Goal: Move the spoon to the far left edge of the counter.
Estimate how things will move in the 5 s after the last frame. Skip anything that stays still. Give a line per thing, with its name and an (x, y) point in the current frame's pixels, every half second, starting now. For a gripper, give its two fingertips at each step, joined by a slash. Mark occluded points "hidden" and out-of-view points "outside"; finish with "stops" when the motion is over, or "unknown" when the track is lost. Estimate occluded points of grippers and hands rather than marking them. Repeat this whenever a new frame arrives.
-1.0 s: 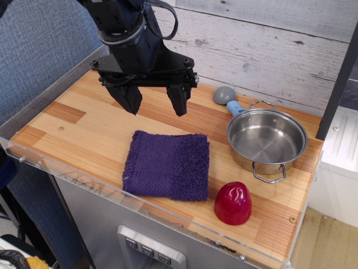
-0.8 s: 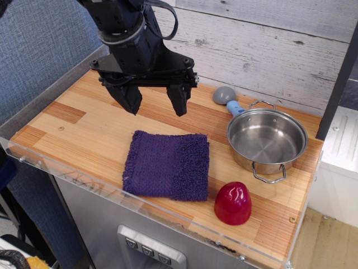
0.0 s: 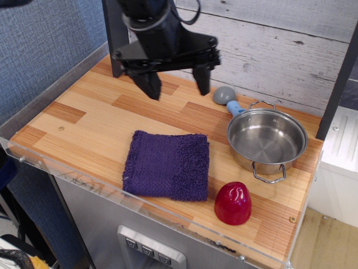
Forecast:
grey spoon with blue handle: (230, 103) (230, 103) (230, 103) (230, 103) (231, 103) (234, 103) (234, 104) (236, 78) (210, 39) (146, 42) (92, 57)
black robot gripper: (156, 99)/(205, 94) (185, 105)/(227, 86) (206, 100)/(243, 80) (214, 108)/(247, 90) (223, 118)/(253, 101) (231, 118)/(249, 108) (231, 120)/(247, 112) (229, 91)/(247, 84) (204, 54)/(225, 45) (141, 58)/(161, 49) (88, 73)/(108, 64)

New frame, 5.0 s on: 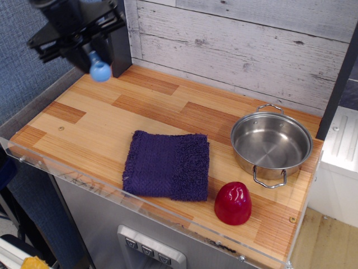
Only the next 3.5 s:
grey spoon with blue handle: (92, 57) (78, 77) (69, 96) (68, 107) (65, 112) (64, 118) stops
black robot gripper: (88, 73)/(108, 64) (73, 92)/(93, 85) (64, 110)/(84, 103) (64, 121)/(84, 114) (62, 126)/(81, 119) (57, 131)/(81, 122) (51, 134)/(89, 120) (51, 100)/(91, 88)

